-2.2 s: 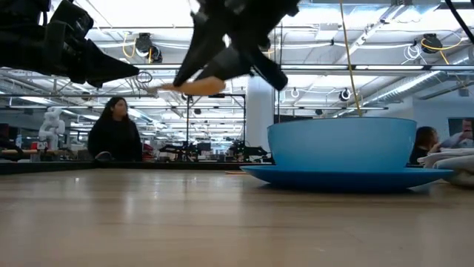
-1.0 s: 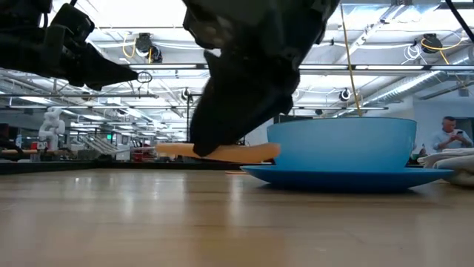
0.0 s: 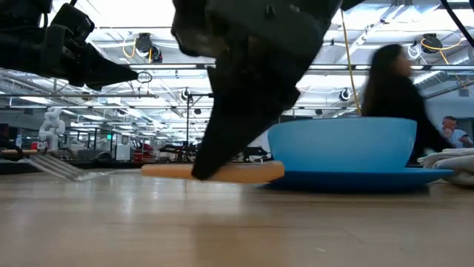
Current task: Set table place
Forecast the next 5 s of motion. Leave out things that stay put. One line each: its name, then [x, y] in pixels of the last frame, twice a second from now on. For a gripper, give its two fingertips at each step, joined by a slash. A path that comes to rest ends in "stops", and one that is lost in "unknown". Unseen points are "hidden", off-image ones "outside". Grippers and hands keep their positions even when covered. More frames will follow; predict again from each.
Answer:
fork with orange handle: [169, 171] [159, 188] [169, 189] stops
robot's left gripper: [139, 74]/[139, 74] [139, 74]/[139, 74] [139, 74]/[139, 74] [138, 77]/[138, 77] [137, 81]/[137, 81] [136, 77]/[136, 76] [138, 73]/[138, 73] [151, 75]/[150, 74] [174, 117]/[170, 113] [185, 129]/[172, 125] [186, 150]/[175, 144]
robot's right gripper: [204, 171]/[206, 170] [200, 189]/[202, 188] [199, 185]/[208, 181] [204, 48]/[212, 60] [280, 50]/[281, 51] [326, 66]/[326, 66] [343, 82]/[343, 82] [347, 83]/[347, 83] [347, 85]/[347, 85] stops

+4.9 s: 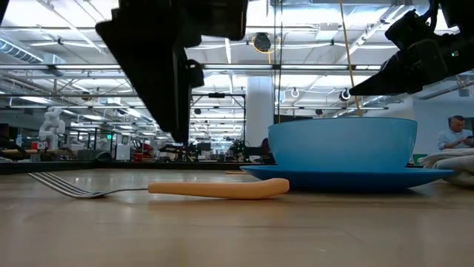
fork with orange handle: [169, 189] [169, 189] [169, 189] [179, 189] [129, 184] [164, 156] [169, 160] [174, 163] [178, 170] [178, 178] [180, 180]
robot's left gripper: [187, 139]/[176, 130] [180, 172]/[167, 171] [176, 192]/[159, 197] [173, 193]/[169, 195] [115, 181]/[109, 181] [162, 148]/[157, 148] [168, 151]/[164, 151] [176, 160]/[173, 160] [189, 163]/[185, 163] [185, 182]/[181, 182] [197, 183]/[193, 183]

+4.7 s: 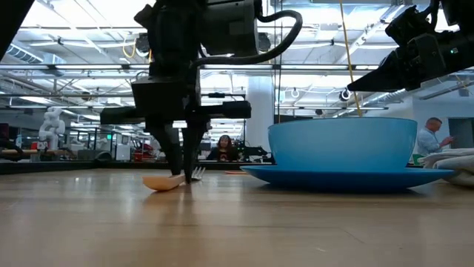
fork with orange handle: [173, 180] [186, 180] [191, 181] stops
robot's left gripper: [188, 183]/[184, 183] [198, 183]/[194, 184] [204, 184]/[199, 184] [205, 184]/[197, 185] [212, 183]/[194, 186] [211, 175]/[188, 178] [233, 108]/[211, 114] [219, 22]/[218, 22] [222, 38]/[222, 38] [207, 66]/[207, 66] [199, 75]/[199, 75]

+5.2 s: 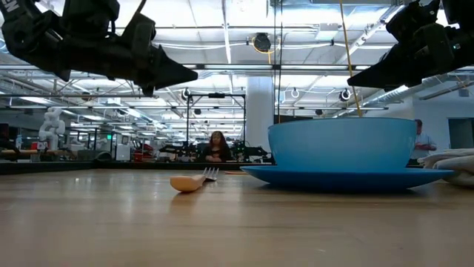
robot's left gripper: [198, 75]/[198, 75] [196, 90]/[196, 90] [199, 71]/[199, 71] [197, 85]/[197, 85] [196, 92]/[196, 91] [193, 103]/[193, 103] [191, 108]/[191, 108] stops
robot's right gripper: [347, 78]/[347, 78] [348, 81]/[348, 81] [339, 63]/[339, 63] [322, 86]/[325, 90] [298, 101]/[301, 105] [277, 124]/[276, 125] [267, 128]/[268, 131] [267, 139]/[267, 142] [268, 160]/[268, 162] [268, 161]/[269, 162] [269, 167]/[270, 168]

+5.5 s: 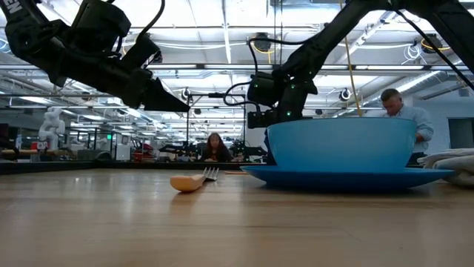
spoon with orange handle: [264, 172] [258, 160] [262, 144] [265, 128] [268, 113] [269, 97] [280, 73] [296, 80] [310, 106] [320, 124] [319, 132]
robot's right gripper: [268, 170]/[268, 169] [262, 154]/[262, 154] [266, 111]/[266, 111] [271, 86]/[271, 86] [272, 117]/[272, 117] [271, 115]/[271, 115] [282, 56]/[281, 57] [296, 83]/[296, 83] [307, 108]/[307, 108] [320, 128]/[320, 128] [316, 140]/[316, 141]

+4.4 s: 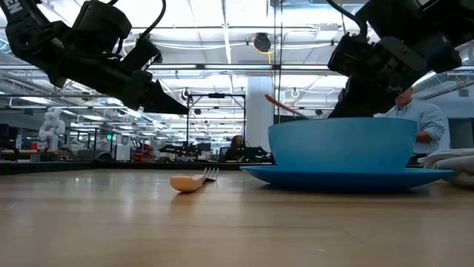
spoon with orange handle: [320, 122] [319, 130] [318, 138] [317, 144] stops
robot's left gripper: [190, 111]/[190, 111] [191, 108]/[191, 108] [191, 108]/[191, 108] [191, 108]/[191, 108] [191, 108]/[191, 108] [191, 108]/[191, 108] [191, 108]/[191, 108] [192, 105]/[192, 105] [178, 80]/[179, 79] [163, 75]/[163, 75] [160, 68]/[160, 67]
robot's right gripper: [317, 124]/[317, 125] [320, 139]/[320, 139] [315, 152]/[315, 152] [315, 152]/[314, 152] [316, 151]/[314, 154] [311, 143]/[307, 148] [311, 115]/[308, 120] [312, 92]/[312, 92] [327, 60]/[327, 60] [341, 70]/[341, 70] [344, 61]/[344, 61]

